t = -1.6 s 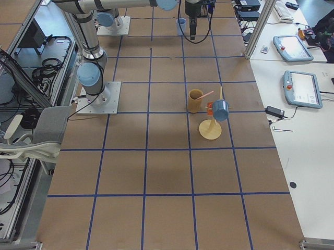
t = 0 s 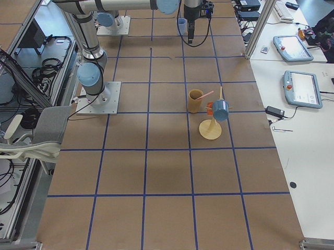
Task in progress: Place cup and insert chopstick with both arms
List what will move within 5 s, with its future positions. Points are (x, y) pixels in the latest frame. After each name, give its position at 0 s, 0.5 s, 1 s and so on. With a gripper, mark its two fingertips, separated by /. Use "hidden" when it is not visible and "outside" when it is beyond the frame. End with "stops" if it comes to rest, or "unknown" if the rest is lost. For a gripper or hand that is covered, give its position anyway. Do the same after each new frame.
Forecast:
right gripper: (190, 44)/(190, 41) (190, 44)/(190, 42) (191, 45)/(191, 42) (193, 52)/(193, 49) (197, 66)/(197, 62) (198, 81)/(198, 77) (200, 90)/(200, 85) (202, 94)/(202, 89) (204, 98)/(204, 93) (206, 98)/(205, 94) (208, 97)/(207, 93)
left gripper: outside outside outside outside outside (181, 18)/(181, 16) (181, 21)/(181, 18) (181, 24)/(181, 22) (181, 28)/(181, 25) (182, 33)/(182, 30) (183, 38)/(183, 35)

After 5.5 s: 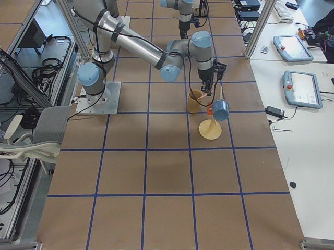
pink chopstick: (201, 97) (198, 92) (195, 87) (192, 81) (192, 68) (191, 54) (192, 44) (194, 36) (195, 34) (195, 36) (192, 40)
tan wooden cylindrical holder: (195, 101) (191, 100) (188, 100) stops
right gripper: (209, 95)/(208, 93) (207, 90)/(206, 87) (204, 85)/(203, 82) (201, 78)/(201, 75) (202, 64)/(201, 62) (202, 50)/(200, 48) (203, 39)/(201, 37) (204, 28)/(202, 27) (203, 25)/(201, 24) (203, 27)/(201, 26) (201, 29)/(201, 27)

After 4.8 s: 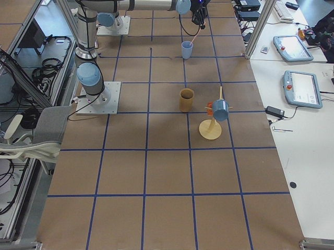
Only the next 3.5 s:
pink chopstick: (195, 37) (187, 44) (184, 47) stops
right gripper: (202, 29)/(200, 28) (199, 31)/(203, 25) (197, 36)/(201, 29) (195, 43)/(198, 38) (193, 51)/(194, 47) (187, 49)/(188, 47) (182, 48)/(184, 45) (181, 48)/(184, 45)

